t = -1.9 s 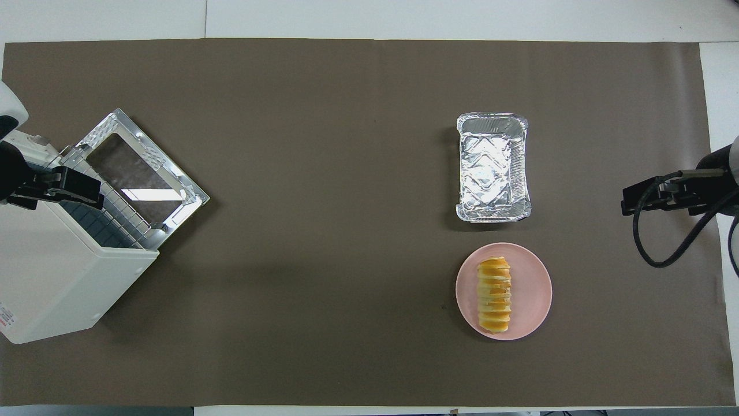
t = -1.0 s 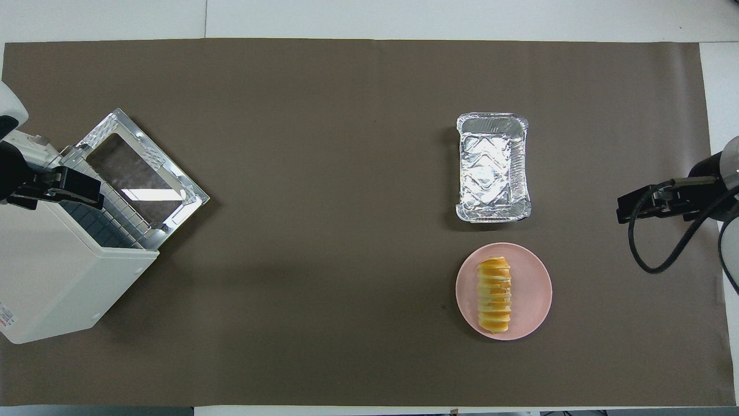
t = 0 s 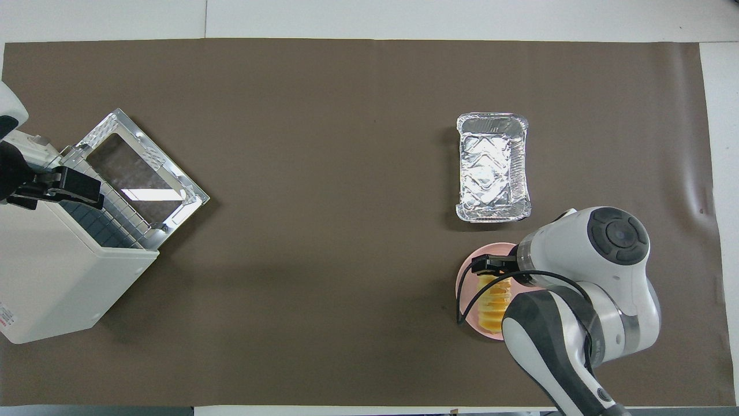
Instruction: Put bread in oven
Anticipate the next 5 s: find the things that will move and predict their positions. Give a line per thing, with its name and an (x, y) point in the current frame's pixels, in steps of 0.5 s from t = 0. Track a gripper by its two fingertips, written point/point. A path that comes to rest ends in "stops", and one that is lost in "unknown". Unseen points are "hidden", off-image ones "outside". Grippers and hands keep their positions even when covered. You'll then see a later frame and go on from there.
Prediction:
sliced yellow bread loaf: (494, 295) (494, 295) (494, 295) (493, 294) (528, 237) (521, 178) (482, 164) stops
robot's right gripper: (526, 277)/(483, 272) (526, 295)/(485, 290) (506, 300)/(490, 299) (500, 290)/(496, 290) (549, 210)/(546, 209) (509, 162)/(505, 162) (488, 168)/(484, 168) (533, 156)/(501, 152) (556, 165)/(516, 159) (544, 176)/(517, 172) (523, 170)/(523, 170)

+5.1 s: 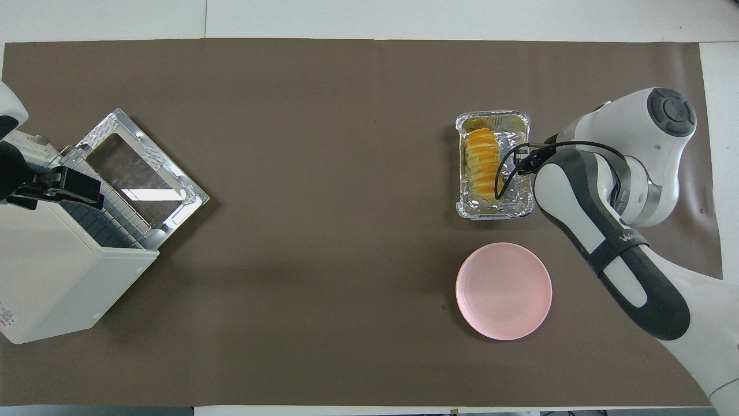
sliced yellow bread loaf: (483, 164) (386, 162) (331, 167) stops
aluminium foil tray: (494, 165) (391, 164) (334, 168) stops
robot's left gripper: (96, 201)/(33, 202) (96, 201)/(33, 202) (96, 201)/(33, 202) (96, 201)/(33, 202) (96, 201)/(33, 202) (97, 201)/(34, 201) (123, 205)/(60, 200) (217, 175)/(157, 170) (351, 132)/(304, 131) (384, 153)/(341, 152) (382, 174)/(355, 174)
robot's right gripper: (518, 163)/(517, 163) (422, 169)/(421, 169) (361, 178)/(360, 178) (370, 179)/(352, 176) (432, 168)/(388, 165) (596, 167)/(542, 168) (675, 187)/(615, 185) (688, 190)/(628, 186) (686, 190)/(626, 186) (686, 187)/(626, 187) (690, 181)/(630, 182)

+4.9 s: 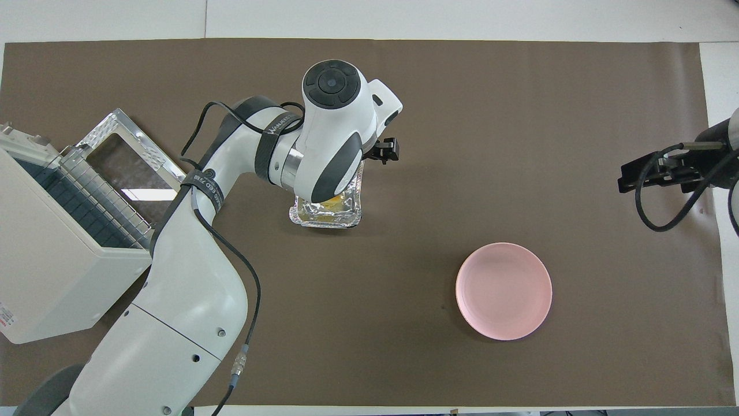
sliced yellow bread loaf: (327, 171) (330, 173) (286, 165) (218, 164) (147, 161) (108, 167) (82, 177) (85, 184) (81, 189) (74, 197) (76, 209)
aluminium foil tray: (330, 172) (332, 175) (286, 169) (215, 167) (142, 164) (104, 169) (79, 178) (81, 186) (77, 191) (72, 196) (74, 204)
robot's left gripper: (383, 172)/(352, 173) (365, 178)/(363, 178) (318, 156)/(317, 157) (217, 138)/(217, 138) (160, 134)/(159, 135) (125, 135)/(124, 136) (104, 157)/(103, 157) (111, 160)/(111, 161) (105, 166)/(105, 167) (100, 177)/(99, 178) (95, 189)/(95, 190)

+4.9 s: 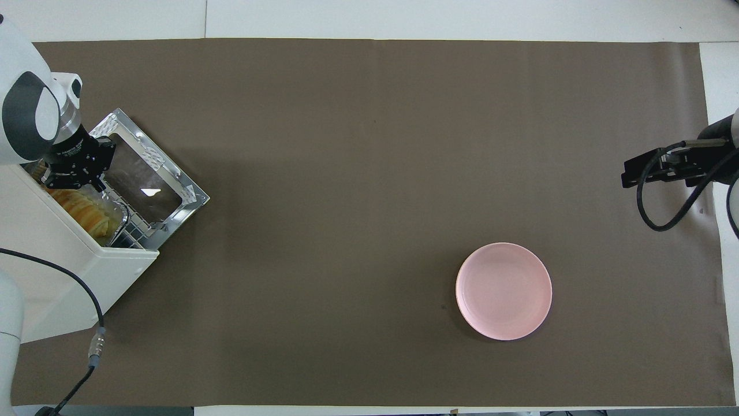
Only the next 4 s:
robot's left gripper: (95, 188)/(94, 189) (98, 197)/(97, 197) (110, 190)/(86, 201) (116, 162)/(66, 183) (94, 150)/(33, 164) (72, 197)/(1, 203) (51, 208)/outside (63, 201)/outside (90, 209)/(26, 202)

